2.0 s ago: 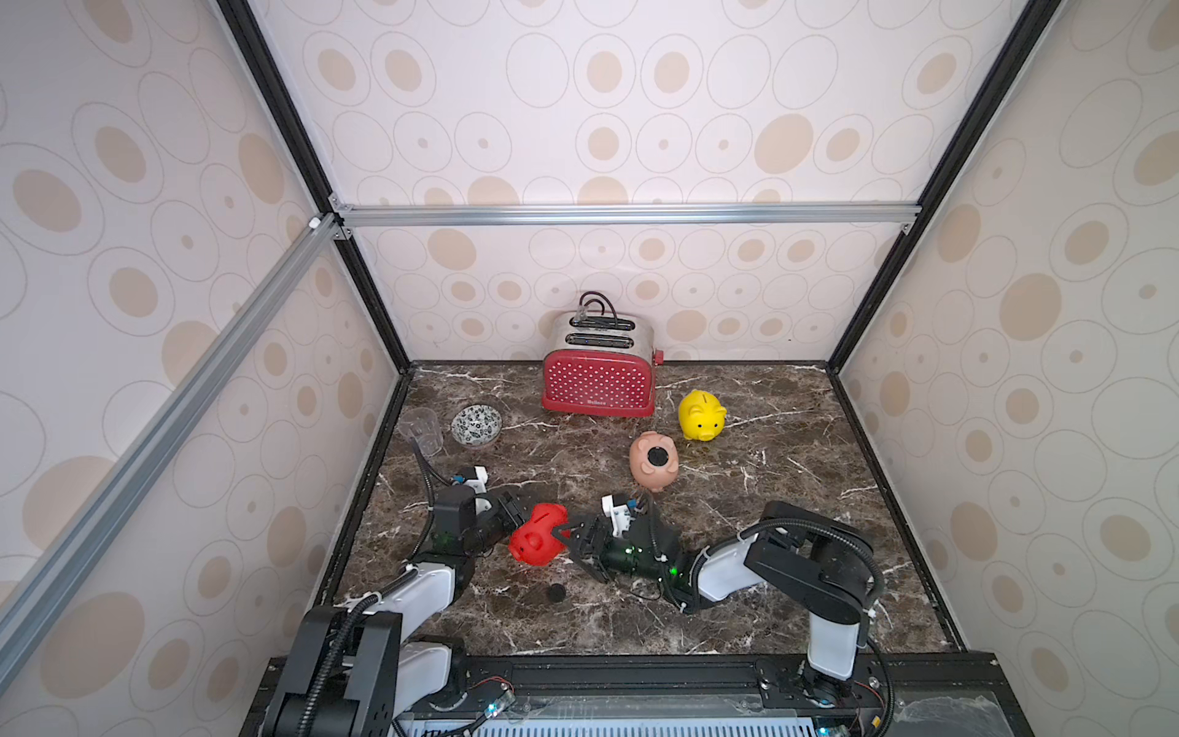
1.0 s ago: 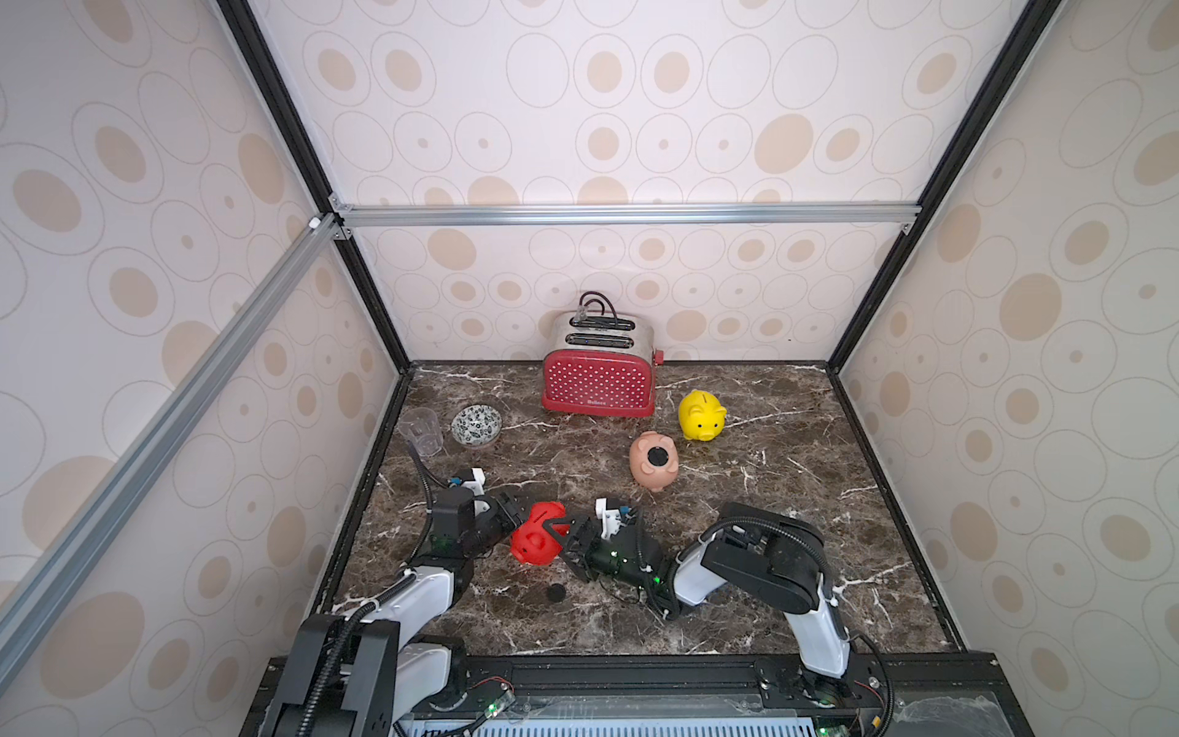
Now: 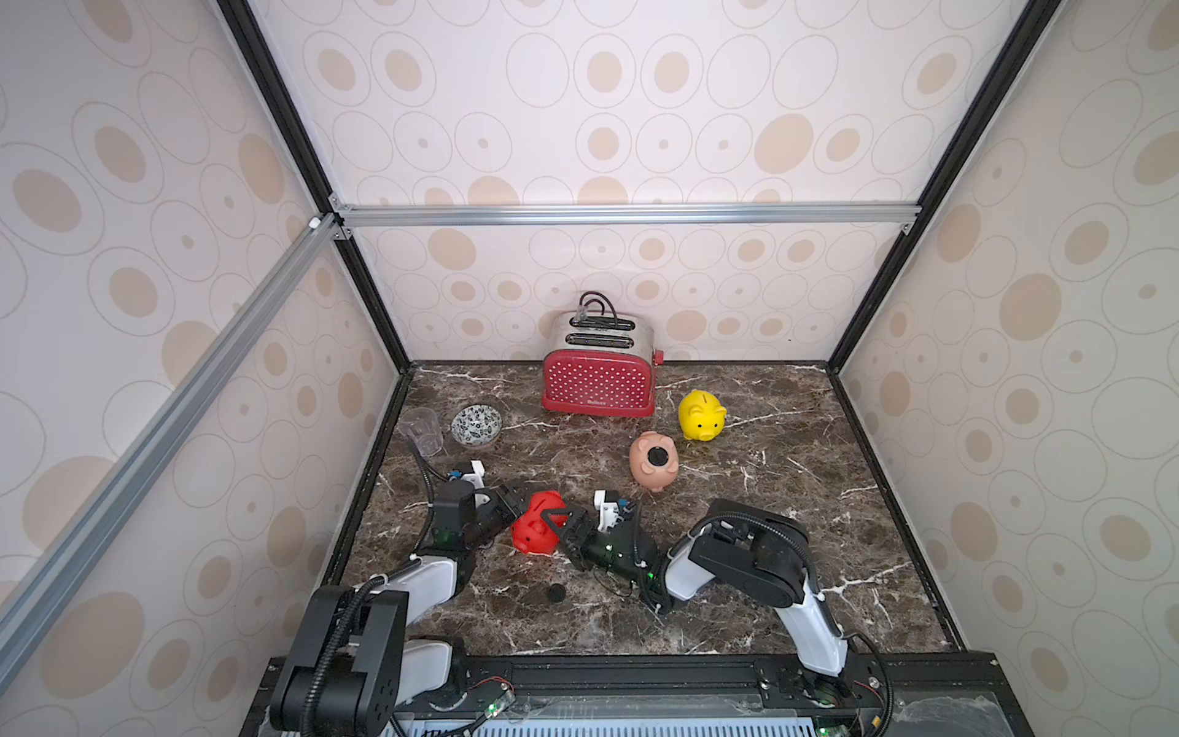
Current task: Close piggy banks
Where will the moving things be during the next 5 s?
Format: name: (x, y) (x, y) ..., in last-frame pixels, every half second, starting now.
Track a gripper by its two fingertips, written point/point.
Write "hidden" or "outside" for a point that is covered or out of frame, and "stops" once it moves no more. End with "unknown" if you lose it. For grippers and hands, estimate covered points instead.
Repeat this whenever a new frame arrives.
red piggy bank: (540, 521) (542, 520) (545, 516) (551, 525) (551, 531) (553, 535) (554, 536) (552, 537) stops
robot's left gripper: (520, 503)/(533, 491) (522, 499)/(534, 489) (518, 499)/(530, 488) (518, 517)/(530, 506) (521, 518)/(534, 507) (523, 518)/(535, 508) (508, 532)/(527, 518) (498, 537)/(520, 520) (502, 539)/(523, 523) stops
robot's right gripper: (542, 514)/(553, 537) (542, 512)/(557, 532) (549, 506)/(564, 527) (554, 496)/(566, 516) (555, 505)/(566, 524) (548, 515)/(568, 532) (547, 522)/(571, 538) (543, 518)/(569, 533) (532, 513)/(560, 528) (521, 506)/(550, 521) (510, 501)/(542, 513)

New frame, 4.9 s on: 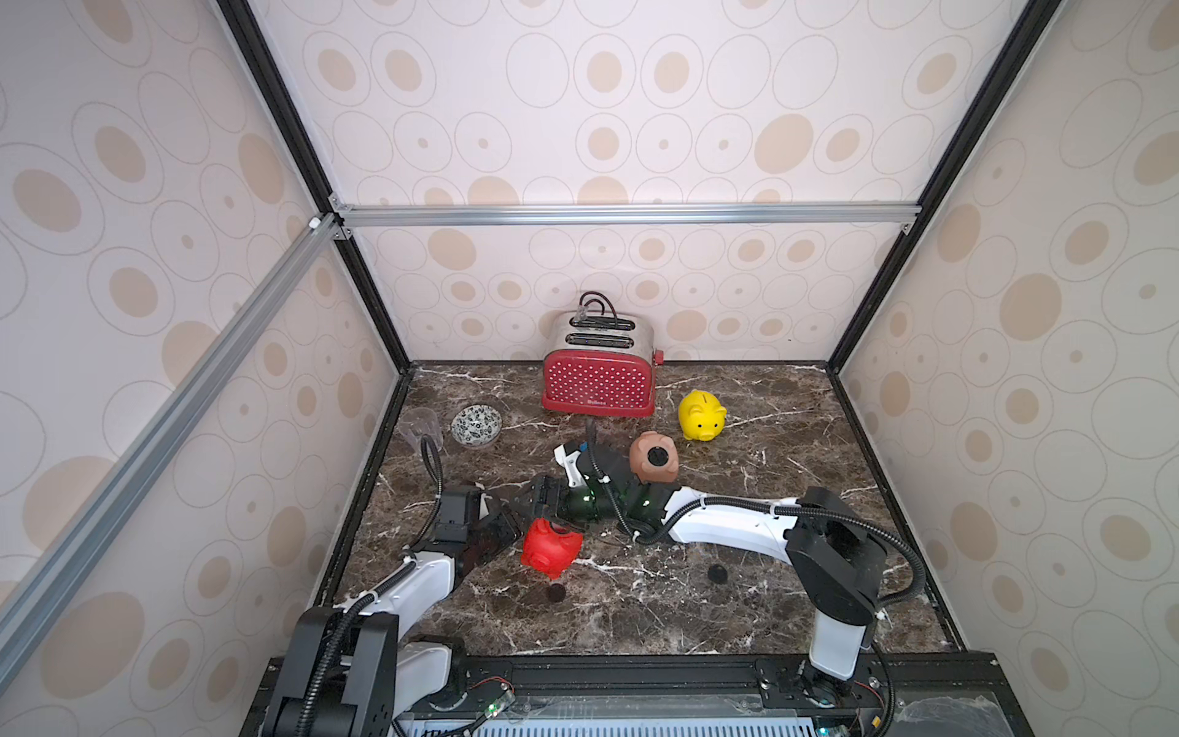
robot's left gripper: (508, 534)/(528, 518) (502, 535)/(525, 518) (491, 535)/(518, 515) (487, 536)/(513, 518) (505, 552)/(530, 536) (518, 569)/(545, 555) (523, 576)/(550, 563) (524, 582)/(549, 570) (518, 585)/(544, 572) (510, 578)/(536, 564) (504, 572)/(533, 558)
robot's right gripper: (511, 500)/(542, 513) (506, 500)/(539, 510) (508, 482)/(541, 491) (516, 470)/(549, 472) (524, 491)/(555, 487) (525, 504)/(556, 498) (526, 507)/(556, 500) (529, 509)/(557, 502) (540, 506)/(569, 498) (553, 503)/(582, 495) (564, 505)/(594, 497)

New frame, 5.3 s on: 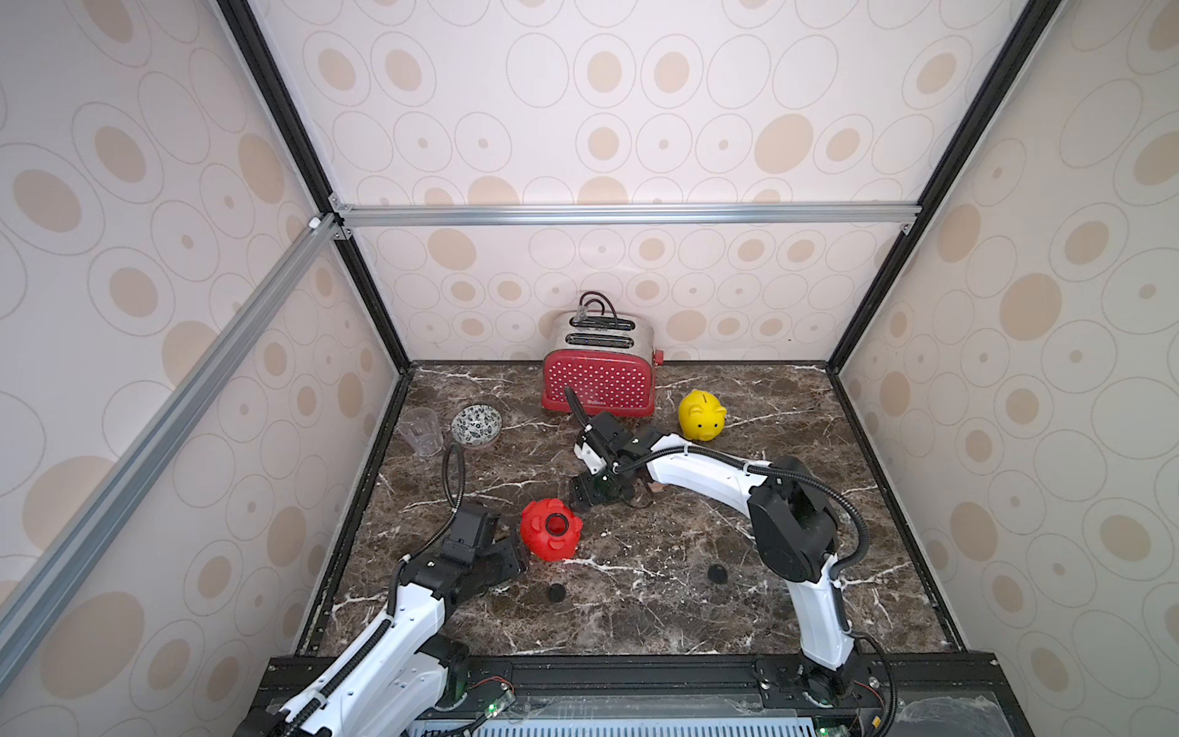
robot's left gripper: (499, 567)/(529, 552) (498, 546)/(528, 532) (495, 544)/(525, 529) (494, 543)/(525, 529) (491, 544)/(524, 530) (486, 544)/(520, 530) (477, 534)/(512, 520) (448, 529)/(483, 511) (437, 532)/(471, 511) (423, 536)/(460, 512) (386, 554)/(424, 519)
robot's right gripper: (570, 509)/(601, 501) (584, 527)/(615, 519) (582, 528)/(614, 521) (583, 530)/(615, 522) (582, 527)/(615, 518) (578, 522)/(611, 513) (595, 517)/(629, 507) (590, 563)/(614, 553) (570, 582)/(585, 571) (550, 602)/(562, 592) (550, 602)/(561, 592)

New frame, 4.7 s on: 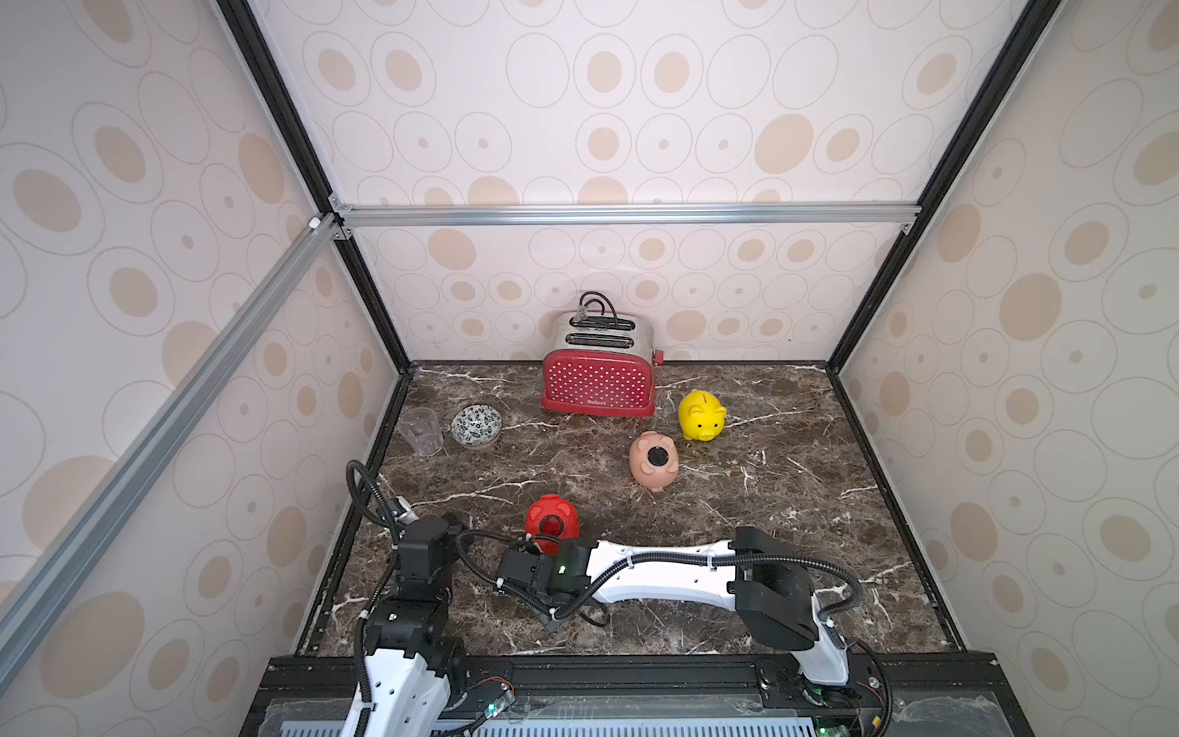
robot's left gripper: (413, 540)/(450, 513) (371, 561)/(410, 522) stops
robot's right gripper: (553, 603)/(563, 593) (546, 600)/(557, 590) (549, 595)/(558, 587) (550, 597)/(558, 590) (551, 597)/(558, 591) (551, 596)/(558, 591) (556, 593)/(563, 587) (556, 594)/(562, 589) (555, 593)/(559, 590) (557, 591)/(558, 590) (565, 579)/(566, 578)

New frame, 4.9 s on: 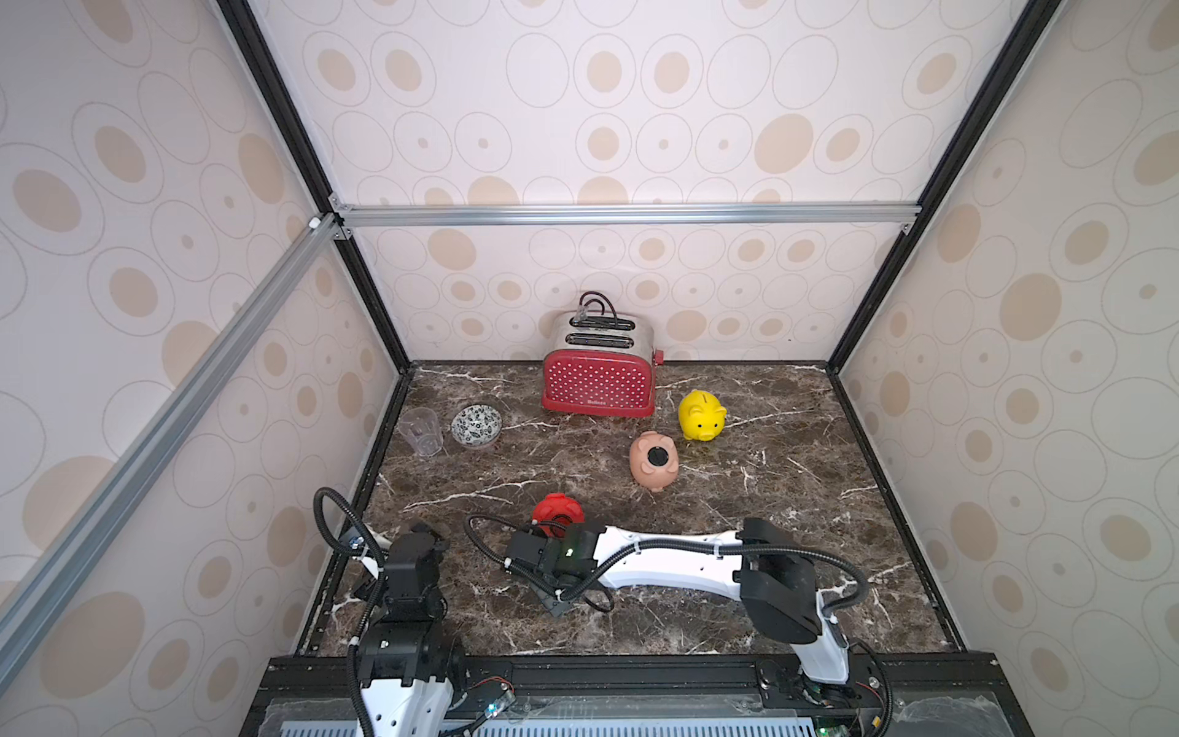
robot's left gripper: (370, 565)/(411, 523) (419, 535)/(460, 509) (468, 542)/(498, 520) (491, 552)/(516, 533) (503, 555)/(525, 538) (507, 556)/(528, 539) (507, 561)/(530, 543) (489, 558)/(516, 539) (476, 550)/(506, 531) stops
robot's right gripper: (562, 585)/(563, 584) (589, 543)/(590, 543) (601, 521)/(602, 520) (588, 500)/(590, 499) (579, 497)/(580, 496) (571, 492)/(572, 492) (564, 490)/(565, 490) (575, 488)/(576, 488) (591, 482)/(593, 482) (576, 501)/(578, 500) (564, 516)/(565, 516)

